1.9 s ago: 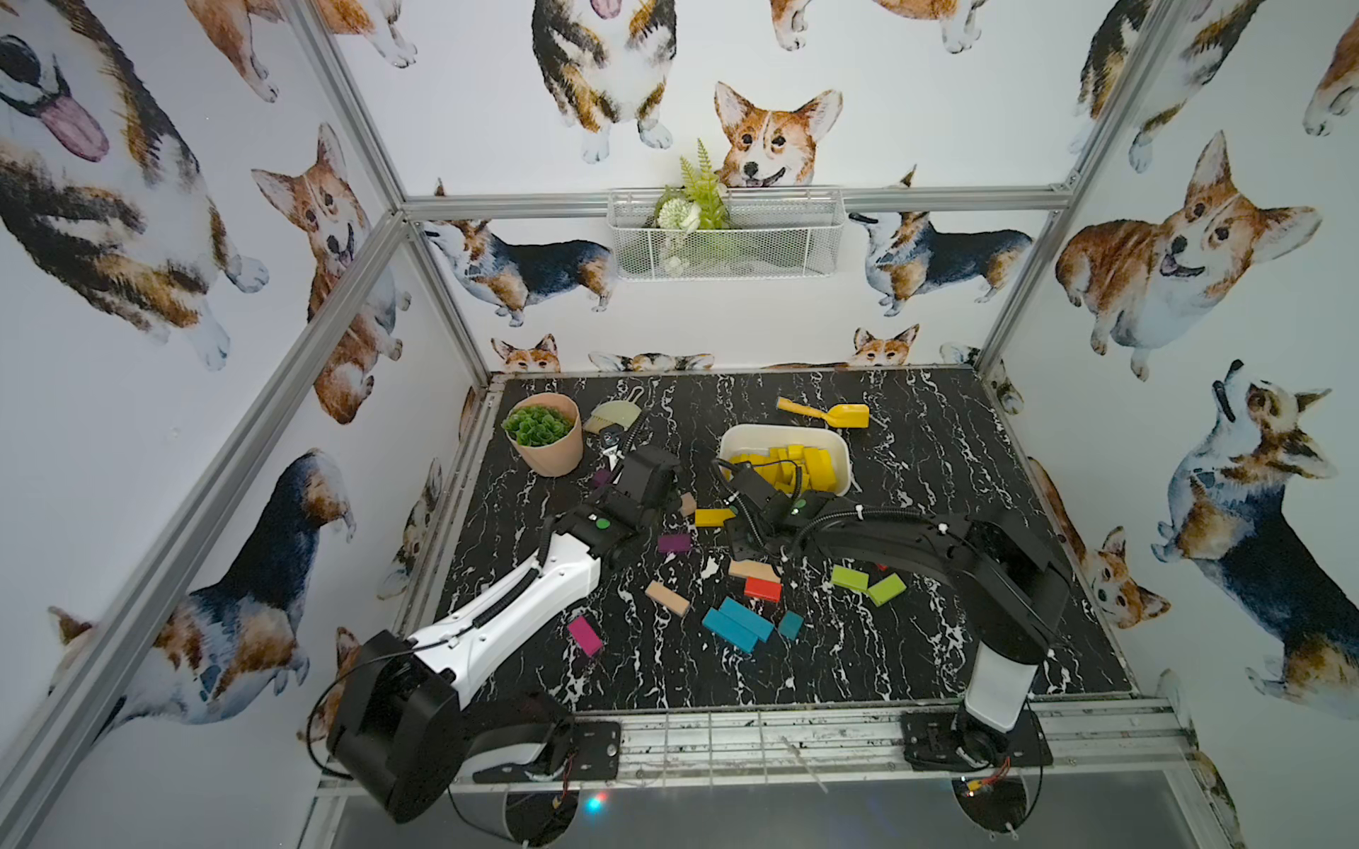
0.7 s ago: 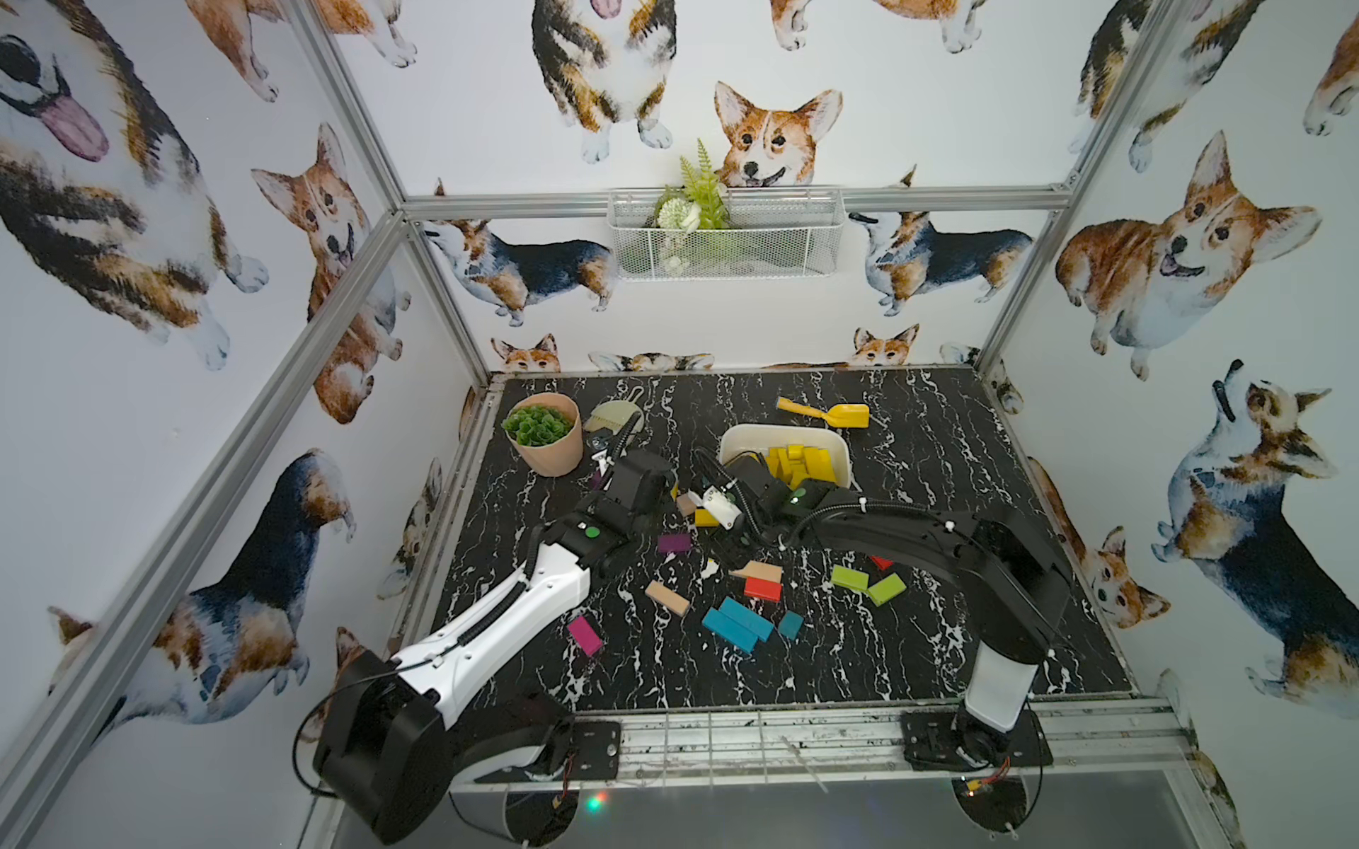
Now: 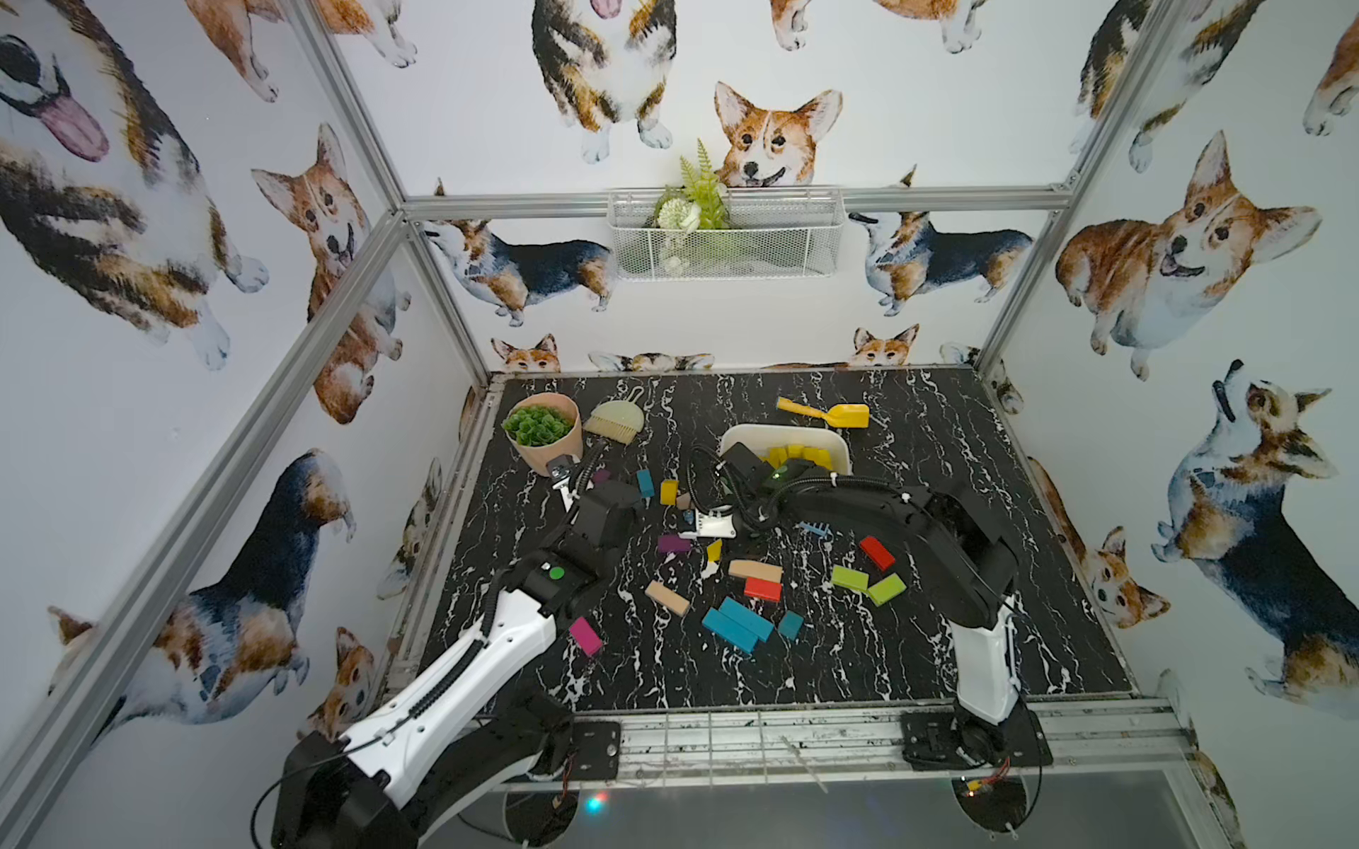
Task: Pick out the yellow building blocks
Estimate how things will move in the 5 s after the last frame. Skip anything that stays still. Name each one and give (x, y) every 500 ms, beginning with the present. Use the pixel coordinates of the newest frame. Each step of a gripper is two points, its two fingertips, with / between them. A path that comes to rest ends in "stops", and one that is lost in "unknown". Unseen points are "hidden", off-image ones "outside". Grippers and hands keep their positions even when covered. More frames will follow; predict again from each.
left gripper: (605, 490)/(631, 497) (601, 494)/(627, 500) (601, 495)/(626, 501) (608, 489)/(634, 495) (625, 490)/(650, 496) (638, 484)/(663, 491) (662, 475)/(683, 484) (691, 512)/(707, 500) (704, 524)/(711, 505) stops
right gripper: (703, 541)/(703, 509) (699, 543)/(699, 511) (699, 532)/(699, 502) (746, 505)/(752, 481) (763, 495)/(766, 471) (767, 492)/(767, 467) (789, 509)/(788, 485) (836, 534)/(832, 511) (852, 530)/(850, 506) stops

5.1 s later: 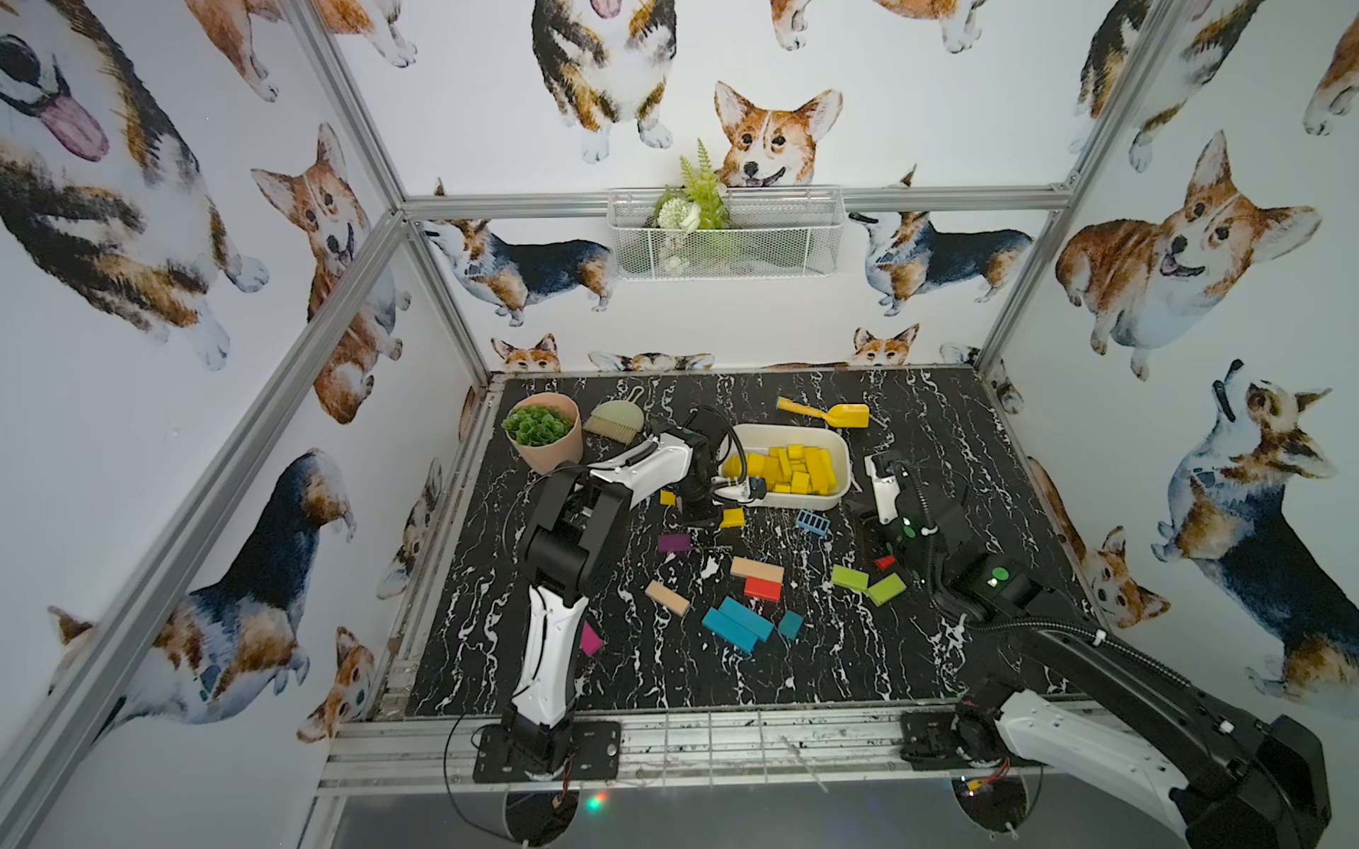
long yellow block: (720, 516) (739, 500) (760, 485) (788, 477) (804, 470) (796, 468) (780, 472) stops
left gripper: (713, 526)/(718, 507) (728, 510)/(734, 491) (745, 496)/(751, 477) (771, 490)/(780, 471) (786, 486)/(798, 467) (781, 488)/(795, 467) (728, 474)/(746, 464) (694, 476)/(715, 471) (672, 485)/(696, 483) (655, 492)/(679, 492) (665, 487)/(684, 488)

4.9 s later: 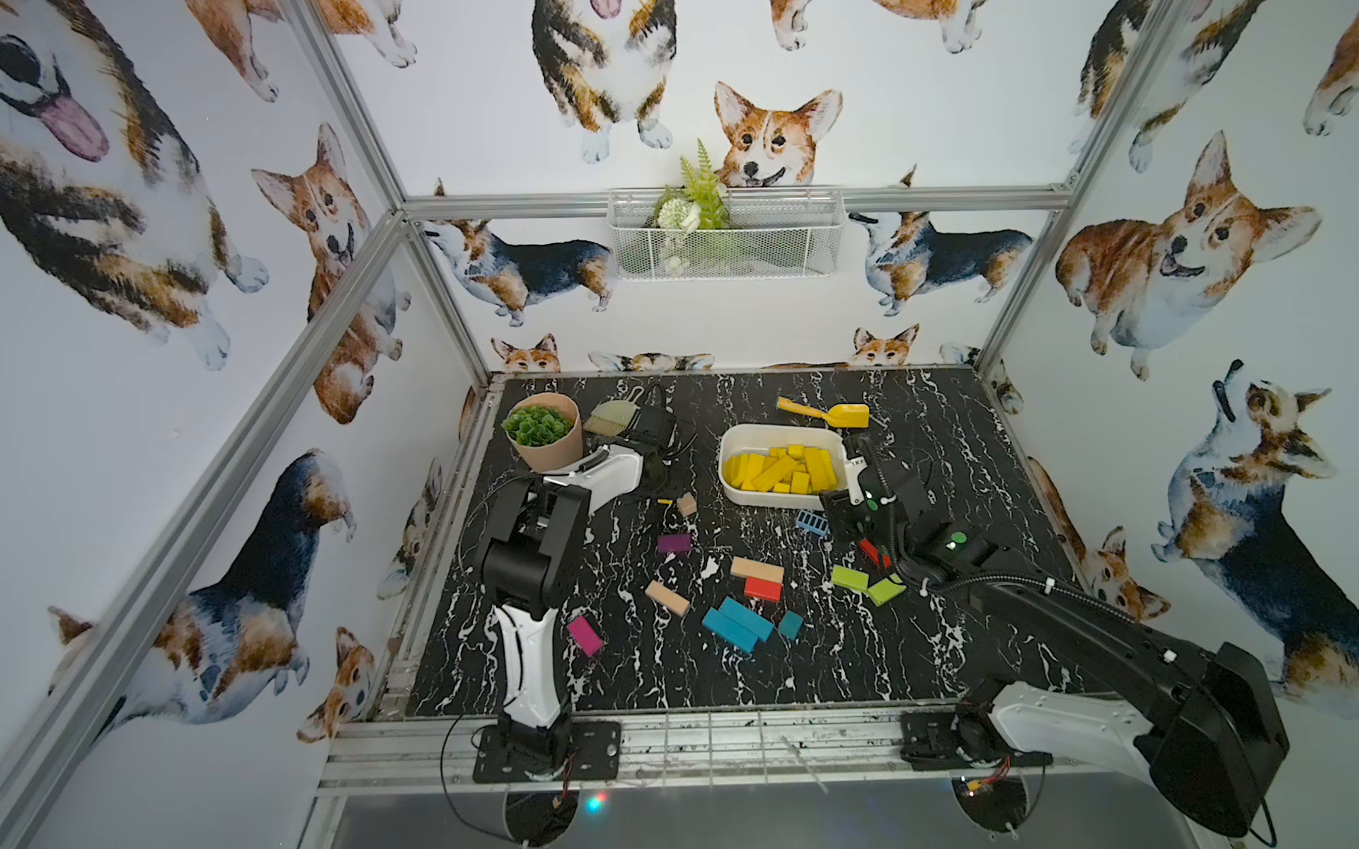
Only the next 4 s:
short yellow block: (669, 492) hidden (751, 465) stops
left gripper: (658, 492)/(677, 492) (707, 454)/(726, 456) (750, 460)/(772, 464) (750, 455)/(776, 461) (704, 439)/(730, 444) (609, 462)/(635, 467) (565, 476)/(591, 479) (537, 486)/(565, 488) (544, 486)/(571, 488)
right gripper: (835, 526)/(830, 501) (835, 526)/(830, 501) (846, 524)/(844, 501) (852, 524)/(850, 501) (874, 523)/(875, 499) (918, 509)/(932, 494) (920, 513)/(937, 497) stops

